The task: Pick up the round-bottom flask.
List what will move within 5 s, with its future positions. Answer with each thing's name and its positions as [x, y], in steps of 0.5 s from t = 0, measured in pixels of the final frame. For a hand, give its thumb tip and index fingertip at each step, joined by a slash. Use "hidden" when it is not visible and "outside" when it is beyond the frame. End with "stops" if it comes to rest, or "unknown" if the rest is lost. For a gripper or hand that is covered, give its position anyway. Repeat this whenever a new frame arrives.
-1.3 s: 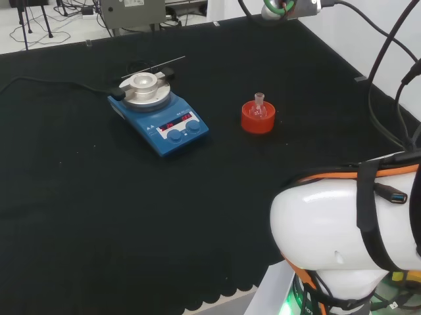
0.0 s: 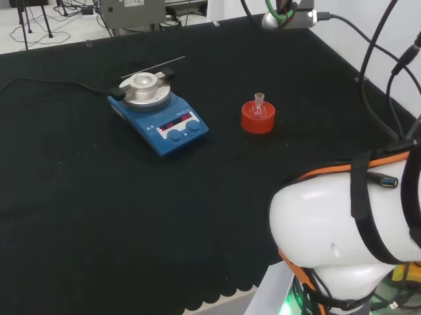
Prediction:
five-fingered robot hand: outside outside [251, 46]/[244, 46] [252, 55]/[245, 55] [252, 67]/[246, 66] [251, 80]/[246, 79] [252, 98]/[247, 96] [252, 113]/[248, 110] stops

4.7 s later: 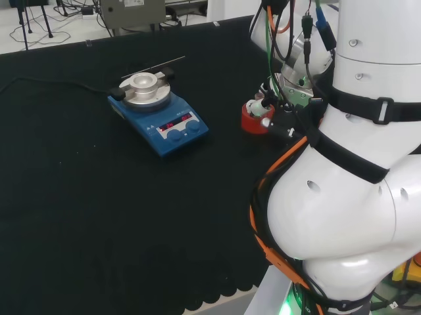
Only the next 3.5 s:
clear glass round-bottom flask: [259, 108] [259, 108] [259, 108] [258, 107] [258, 105] [257, 101] [253, 92] [249, 80]
five-fingered robot hand: [251, 114]/[249, 109] [251, 114]/[249, 109] [251, 114]/[249, 109] [251, 111]/[248, 108] [252, 107]/[247, 105] [251, 103]/[247, 102] [248, 93]/[244, 93] [245, 80]/[240, 81]

